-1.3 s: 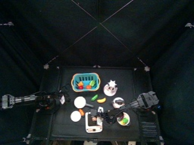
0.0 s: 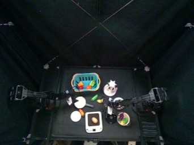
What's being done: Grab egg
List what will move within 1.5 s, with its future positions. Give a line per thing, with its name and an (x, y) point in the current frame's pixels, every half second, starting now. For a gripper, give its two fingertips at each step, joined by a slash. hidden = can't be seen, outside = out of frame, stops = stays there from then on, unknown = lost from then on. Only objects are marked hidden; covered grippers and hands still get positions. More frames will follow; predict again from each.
left gripper: (79, 100)/(79, 87) (84, 105)/(86, 95) (90, 115)/(93, 106) (95, 124)/(99, 116)

